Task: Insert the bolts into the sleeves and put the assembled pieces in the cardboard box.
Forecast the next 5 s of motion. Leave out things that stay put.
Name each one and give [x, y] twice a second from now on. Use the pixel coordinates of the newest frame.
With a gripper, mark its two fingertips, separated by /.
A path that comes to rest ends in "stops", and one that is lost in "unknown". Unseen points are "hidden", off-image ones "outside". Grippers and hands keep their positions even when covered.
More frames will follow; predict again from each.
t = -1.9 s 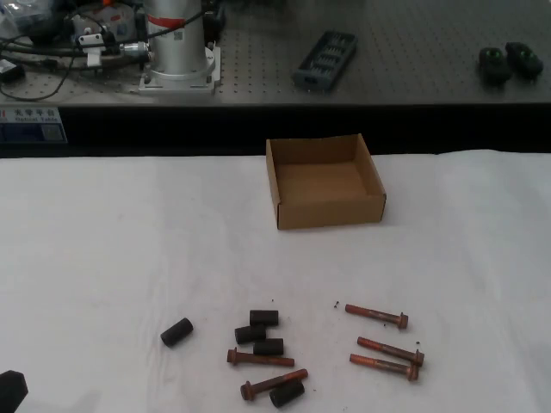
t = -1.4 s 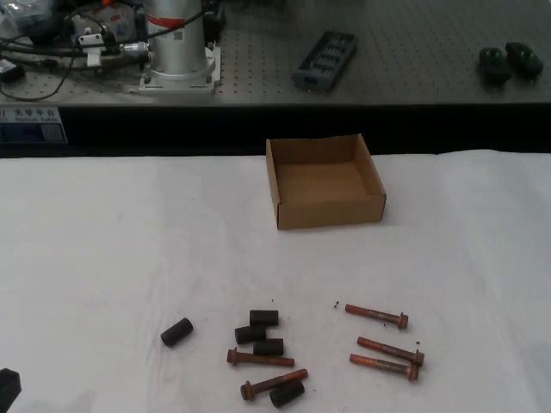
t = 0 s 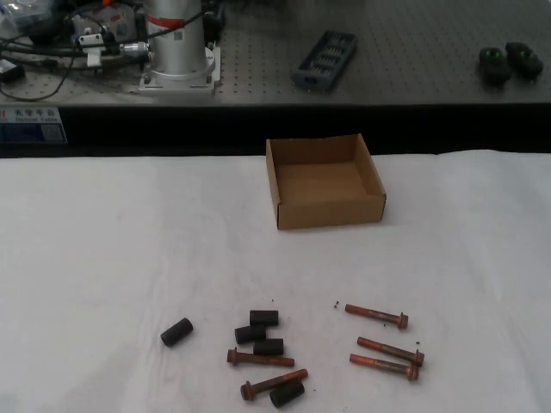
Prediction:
robot's left gripper: outside [35, 400]/[36, 399] [31, 378]/[31, 378] [19, 321]/[20, 321] [66, 218]/[66, 218] [117, 260]/[118, 261] [92, 266]/[93, 266] [30, 281]/[31, 281] [30, 270]/[31, 270] stops
robot's right gripper: outside outside outside [548, 320]/[549, 321] [397, 257]/[399, 257] [346, 362]/[348, 360] [319, 381]/[320, 379] [266, 379]/[268, 377] [285, 381]/[287, 376] [288, 407]/[290, 399] [254, 411]/[258, 392]

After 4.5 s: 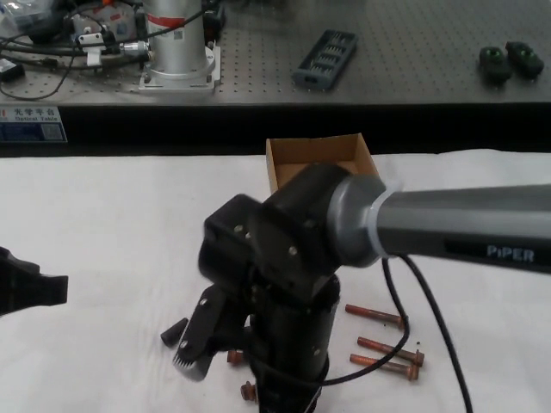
rusty bolt: [273, 385] [273, 385] [272, 383] [287, 372] [297, 365] [303, 360] [305, 358] [308, 357] [308, 356] [307, 354] [303, 347]
black sleeve: hidden hidden [269, 347] hidden hidden [268, 345] [268, 344] [268, 343] [268, 342] [267, 341] [266, 336]
robot's left gripper: [30, 267]/[31, 267] [30, 266]/[31, 266] [29, 263]/[30, 263] [27, 262]/[28, 262] [27, 262]/[28, 262] [27, 262]/[28, 262] [27, 262]/[28, 262] [33, 278]/[34, 278] [38, 277]/[39, 277] stops
robot's right gripper: [288, 407]/[290, 399] [254, 411]/[258, 392] [235, 401]/[237, 381] [249, 383]/[250, 364] [268, 383]/[269, 364] [292, 363]/[293, 346] [299, 378]/[301, 361] [296, 381]/[298, 363] [295, 374]/[296, 357] [297, 374]/[297, 370] [300, 373]/[303, 352]

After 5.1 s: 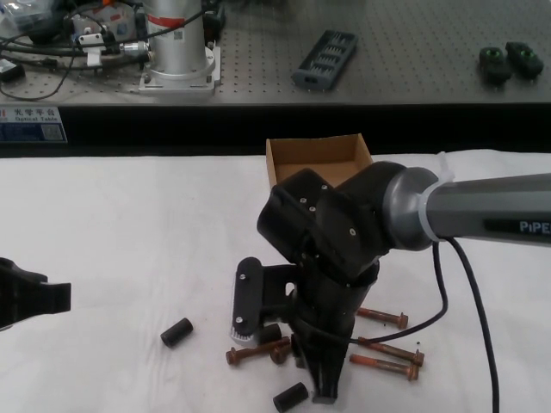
rusty bolt: [302, 346] [307, 328] [304, 330] [301, 344] [300, 351] [299, 355] [307, 342] [327, 312] [347, 281] [379, 274] [429, 305]
robot's left gripper: [38, 277]/[39, 277] [37, 290]/[38, 290] [37, 290]/[38, 290] [42, 291]/[43, 291] [42, 291]/[43, 291] [42, 291]/[43, 291] [43, 291]/[43, 291] [52, 292]/[53, 292] [128, 299]/[129, 299] [253, 377]/[254, 379] [284, 366]/[296, 380]
robot's right gripper: [307, 367]/[308, 347] [322, 343]/[320, 323] [319, 346]/[316, 327] [316, 349]/[312, 329] [305, 357]/[302, 337] [290, 373]/[287, 357] [298, 364]/[298, 352] [308, 279]/[310, 276] [314, 266]/[316, 263] [384, 262]/[387, 260] [440, 301]/[443, 298]

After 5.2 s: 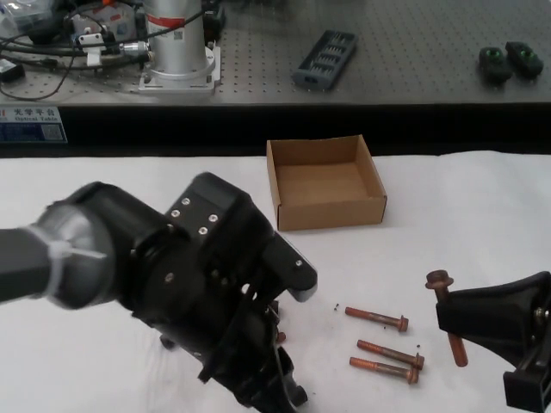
rusty bolt: [449, 317] [450, 323] [451, 348] [451, 346] [450, 342] [450, 342] [450, 342] [450, 341] [449, 311] [429, 261] [393, 255]
black sleeve: [289, 400] hidden hidden hidden hidden hidden hidden hidden hidden [295, 311] [309, 332]
robot's left gripper: [288, 361]/[301, 380] [308, 408]/outside [305, 391]/[320, 411] [305, 372]/[319, 394] [310, 354]/[323, 376] [303, 354]/[313, 377] [270, 355]/[280, 377] [270, 364]/[275, 380] [278, 369]/[287, 382] [302, 267]/[314, 274] [295, 322]/[305, 331]
robot's right gripper: [451, 309]/[454, 306] [453, 332]/[456, 330] [453, 340]/[456, 338] [453, 340]/[456, 337] [452, 336]/[455, 333] [452, 336]/[455, 333] [452, 336]/[455, 333] [452, 333]/[455, 331] [451, 320]/[454, 318] [433, 252]/[436, 251] [389, 243]/[390, 243]

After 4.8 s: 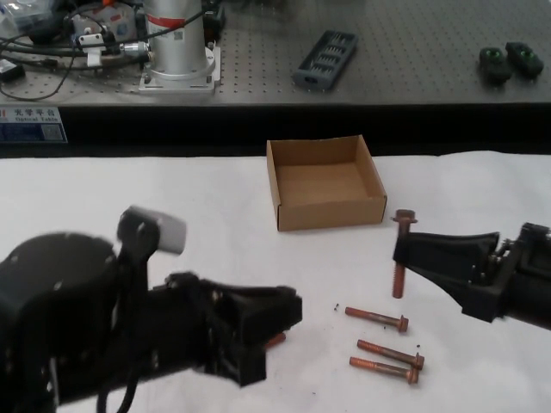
rusty bolt: [401, 252] [380, 259] [370, 283] [355, 307] [348, 316] [348, 321] [348, 315] [348, 311] [349, 305] [350, 310] [327, 318]
black sleeve: [291, 308] [337, 367] [351, 372] [356, 375] [359, 380] [358, 391] [357, 386] [356, 379] [355, 358] [353, 338] [331, 308]
robot's left gripper: [284, 305]/[295, 312] [326, 357]/[336, 368] [348, 359]/[358, 373] [354, 363]/[363, 378] [362, 367]/[370, 383] [358, 380]/[366, 395] [356, 370]/[364, 384] [356, 363]/[364, 377] [351, 345]/[360, 357] [347, 325]/[356, 333] [326, 291]/[336, 298]
robot's right gripper: [402, 248]/[404, 247] [380, 253]/[381, 252] [375, 277]/[375, 276] [350, 308]/[349, 306] [348, 309]/[348, 307] [347, 317]/[347, 315] [347, 314]/[347, 312] [347, 313]/[347, 311] [348, 305]/[348, 303] [347, 309]/[347, 306] [370, 288]/[373, 283]

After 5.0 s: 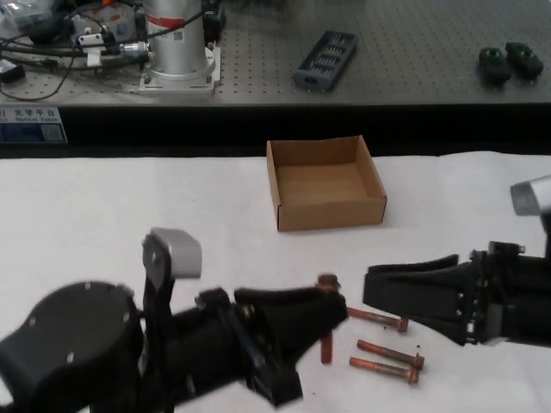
rusty bolt: [327, 318] [324, 255] [321, 193] [317, 147] [310, 165] [306, 176] stops
black sleeve: [331, 308] [327, 249] [322, 191] [316, 148] [305, 172] [299, 187] stops
robot's left gripper: [326, 291]/[336, 298] [300, 167]/[311, 173] [318, 144]/[328, 150] [319, 128]/[327, 133] [303, 122]/[318, 133] [310, 136]/[328, 145] [275, 174]/[287, 185] [216, 196]/[226, 209] [166, 258]/[179, 270] [166, 269]/[180, 281] [169, 324]/[183, 338]
robot's right gripper: [370, 288]/[373, 283] [392, 351]/[396, 344] outside/[428, 409] outside outside outside outside/[446, 410] [393, 325]/[399, 320] [384, 332]/[390, 326] [384, 332]/[390, 327] [387, 340]/[393, 335]

